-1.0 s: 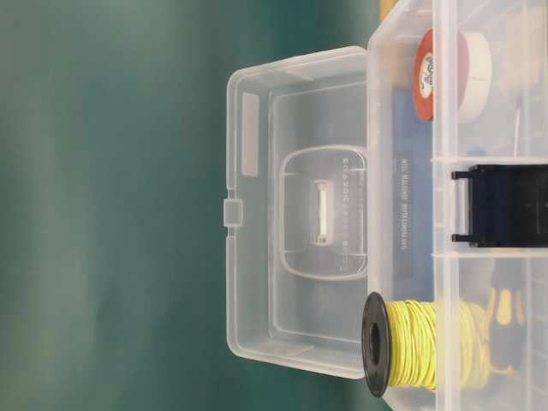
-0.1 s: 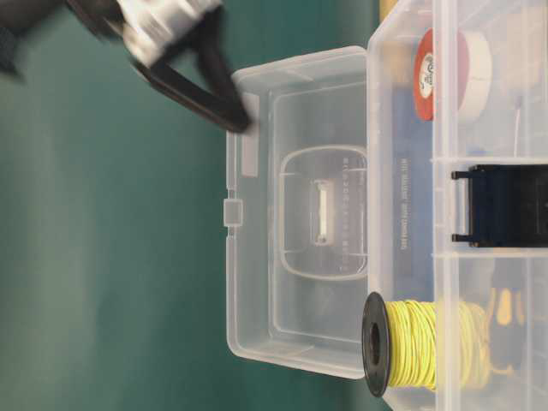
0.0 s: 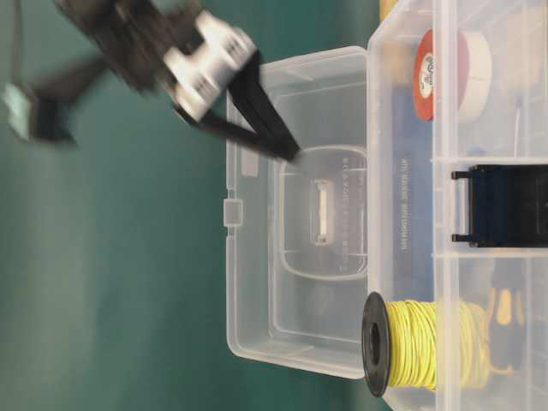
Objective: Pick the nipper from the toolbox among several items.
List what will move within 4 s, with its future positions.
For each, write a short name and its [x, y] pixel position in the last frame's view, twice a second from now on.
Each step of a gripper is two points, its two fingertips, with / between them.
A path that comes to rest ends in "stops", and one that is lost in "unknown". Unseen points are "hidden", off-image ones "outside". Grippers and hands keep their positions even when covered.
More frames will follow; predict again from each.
blue-handled nipper: [486, 216] [486, 216] [464, 212] [374, 198] [316, 177] [466, 192] hidden hidden hidden
black robot gripper: [292, 160]/[299, 153] [428, 205]/[431, 197] [463, 216]/[458, 207] [370, 199]/[366, 188] [310, 170]/[307, 157] [461, 184]/[453, 166] [546, 186]/[546, 162] [481, 169]/[488, 134] [277, 96]/[303, 58]

